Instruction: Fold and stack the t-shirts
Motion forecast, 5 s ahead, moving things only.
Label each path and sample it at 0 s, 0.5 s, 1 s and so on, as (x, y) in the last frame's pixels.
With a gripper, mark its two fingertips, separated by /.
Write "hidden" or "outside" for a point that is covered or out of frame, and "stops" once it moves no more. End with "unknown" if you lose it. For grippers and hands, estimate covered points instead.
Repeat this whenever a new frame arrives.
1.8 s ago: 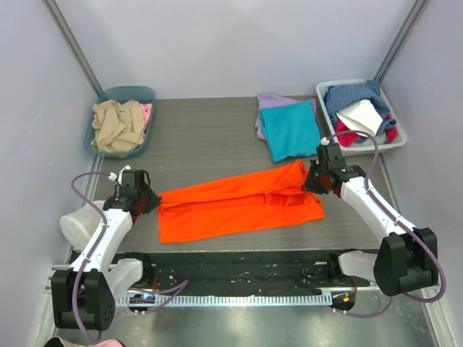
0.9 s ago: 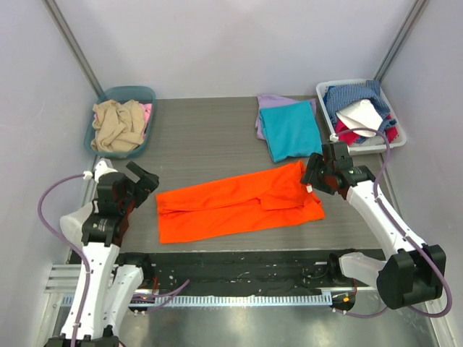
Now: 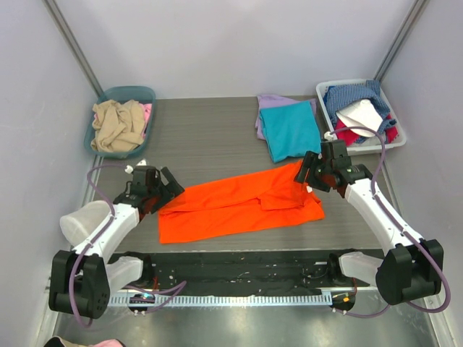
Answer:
robot's left gripper: (164, 203)/(183, 189) (165, 215)/(181, 200) (181, 180)/(199, 170) (220, 187)/(240, 186) (216, 196)/(236, 196) (233, 174)/(252, 177) (257, 177)/(272, 186) (264, 172)/(278, 181) (266, 168)/(279, 179) (266, 168)/(274, 177) (269, 184)/(270, 184)
robot's right gripper: (296, 179)/(310, 184) (296, 184)/(310, 189) (296, 183)/(311, 188) (293, 166)/(308, 171) (284, 135)/(299, 140) (293, 156)/(309, 161) (302, 170)/(318, 176) (302, 179)/(319, 185) (301, 180)/(318, 186) stops

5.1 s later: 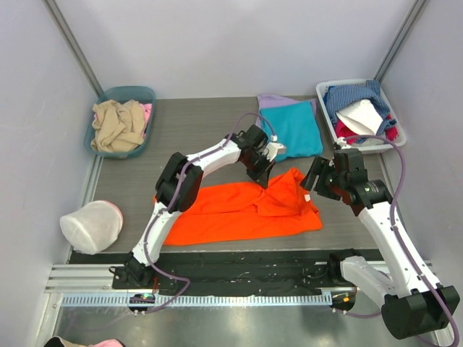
orange t-shirt: (240, 210) (214, 206) (198, 175) (182, 164) (182, 164) (182, 164) (182, 164) (183, 165) (196, 170) (208, 177) (213, 181)
robot's left gripper: (267, 188)/(267, 188) (236, 175)/(236, 175) (210, 140)/(210, 140) (185, 127)/(185, 127) (178, 119)/(194, 106) (176, 123)/(199, 113) (161, 154)/(186, 146) (152, 162)/(179, 154) (155, 172)/(181, 164) (158, 185)/(183, 177) (166, 210)/(188, 202)
robot's right gripper: (302, 183)/(319, 189) (301, 183)/(318, 189) (300, 183)/(316, 189) (298, 182)/(314, 188) (283, 188)/(301, 194) (220, 212)/(238, 214) (179, 212)/(196, 216) (172, 208)/(173, 208) (212, 214)/(212, 214) (237, 216)/(237, 216) (241, 215)/(254, 214)

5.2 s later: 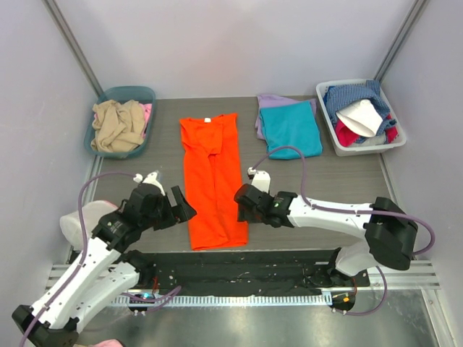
robot's left gripper: (175, 219)/(196, 212) (187, 237)/(210, 234) (184, 243)/(202, 237) (191, 243)/(193, 243) (193, 242)/(193, 242) (193, 242)/(193, 242) (193, 242)/(193, 241) (193, 242)/(193, 242) (193, 241)/(193, 241) (192, 242)/(193, 242) (198, 222)/(198, 222)
robot's right gripper: (240, 214)/(253, 214) (246, 223)/(259, 223) (246, 225)/(259, 225) (244, 228)/(258, 228) (245, 238)/(257, 238) (243, 239)/(252, 240) (241, 237)/(249, 238) (242, 235)/(251, 237) (240, 236)/(249, 237) (244, 237)/(244, 237) (234, 222)/(234, 222)

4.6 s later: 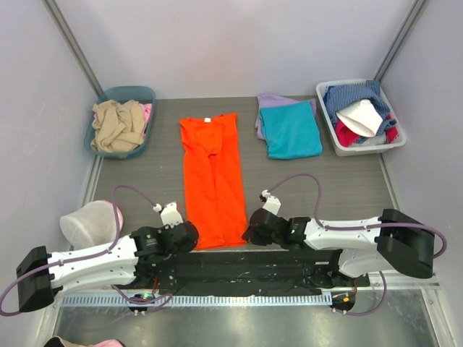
orange t-shirt: (213, 181) (212, 172) (213, 164) (212, 160) (213, 157) (214, 153) (212, 149) (210, 148) (208, 148) (208, 148) (211, 154)
robot's left gripper: (193, 241)/(193, 241) (198, 216)/(198, 216) (195, 192)/(196, 192) (192, 179)/(193, 179) (194, 171)/(195, 171) (192, 167)/(192, 167) (173, 157)/(195, 150) (170, 177)/(192, 168) (173, 192)/(194, 184) (181, 190)/(194, 185) (183, 188)/(193, 185)
robot's right gripper: (245, 237)/(245, 237) (233, 216)/(233, 216) (238, 185)/(238, 185) (231, 167)/(231, 167) (236, 160)/(236, 160) (239, 153)/(239, 153) (239, 141)/(251, 146) (249, 165)/(261, 169) (242, 174)/(253, 177) (236, 179)/(247, 181) (237, 180)/(239, 180)

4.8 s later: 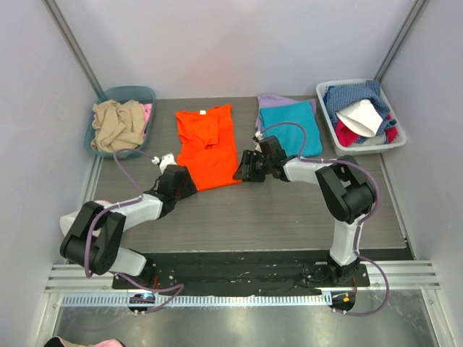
orange t-shirt: (208, 148) (215, 161) (221, 173) (223, 176) (224, 174) (223, 166) (221, 157) (222, 150) (222, 148) (222, 148) (218, 157)
robot's left gripper: (182, 189)/(194, 185) (191, 187)/(191, 186) (199, 202)/(199, 202) (197, 210)/(197, 210) (209, 183)/(209, 183) (195, 162)/(196, 162) (201, 153)/(201, 153) (198, 138)/(198, 138) (175, 129)/(193, 117) (183, 153)/(202, 143) (188, 180)/(206, 170)
robot's right gripper: (234, 178)/(243, 180) (238, 181)/(238, 181) (248, 205)/(248, 205) (256, 206)/(256, 206) (247, 177)/(247, 177) (243, 153)/(243, 153) (248, 149)/(248, 149) (246, 132)/(246, 132) (250, 118)/(260, 122) (248, 132)/(258, 134) (229, 146)/(239, 146)

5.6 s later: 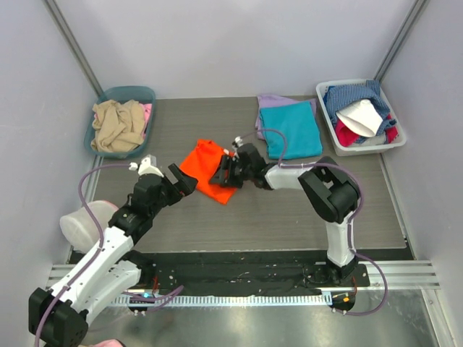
orange t-shirt: (211, 171) (211, 192) (211, 192) (211, 192) (211, 192) (205, 196) stops
robot's left gripper: (177, 190)/(196, 179) (173, 195)/(192, 184) (177, 199)/(197, 188) (180, 199)/(200, 189) (188, 186)/(209, 177) (196, 182)/(216, 174) (204, 169)/(224, 161) (191, 186)/(211, 178) (185, 206)/(204, 196) (187, 208)/(207, 199) (238, 159)/(257, 155)
robot's right gripper: (210, 183)/(221, 185) (219, 158)/(234, 160) (248, 156)/(263, 155) (251, 164)/(266, 162) (242, 174)/(257, 170) (232, 202)/(247, 197) (249, 183)/(266, 180) (263, 182)/(281, 180) (238, 165)/(254, 160) (252, 162)/(269, 160) (287, 150)/(306, 153)

